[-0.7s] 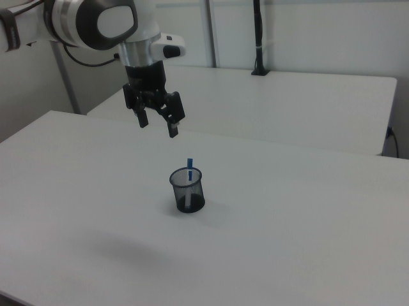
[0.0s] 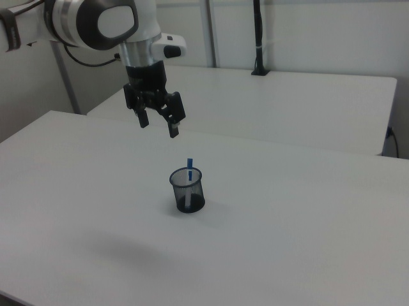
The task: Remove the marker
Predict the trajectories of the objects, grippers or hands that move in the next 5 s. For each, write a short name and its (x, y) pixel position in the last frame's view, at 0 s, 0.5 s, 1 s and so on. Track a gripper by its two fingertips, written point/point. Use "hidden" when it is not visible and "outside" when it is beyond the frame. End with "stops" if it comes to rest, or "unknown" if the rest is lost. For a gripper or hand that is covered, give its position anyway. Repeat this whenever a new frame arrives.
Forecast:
blue and white marker: (189, 184) (189, 184) (189, 184) (189, 184) (189, 184) (189, 184) (189, 184) (190, 184) (191, 183) (192, 182) (194, 174)
gripper: (175, 135)/(147, 126) (175, 135)/(147, 127) (177, 136)/(150, 127) (188, 137)/(163, 128) (197, 144)/(172, 137) (195, 158)/(172, 153) (196, 166)/(177, 162) (199, 170)/(186, 168) (195, 170)/(189, 169) (195, 169)/(190, 168) (197, 162)/(193, 162)

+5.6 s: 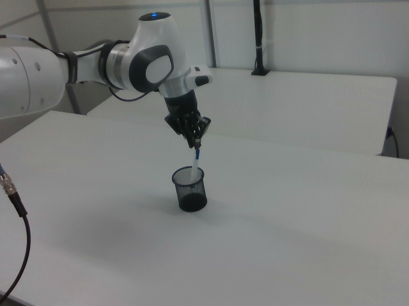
blue and white marker: (196, 163) (185, 159) (161, 170) (139, 188) (133, 204) (103, 198) (78, 194) (59, 191) (41, 187) (28, 185) (23, 184)
gripper: (199, 147)/(194, 147) (190, 141)/(185, 140) (171, 150)/(166, 149) (140, 176)/(135, 175) (133, 197)/(127, 196) (136, 199)/(129, 197) (150, 192)/(128, 189) (158, 173)/(133, 169) (172, 141)/(146, 136) (179, 134)/(153, 128) (180, 132)/(154, 125)

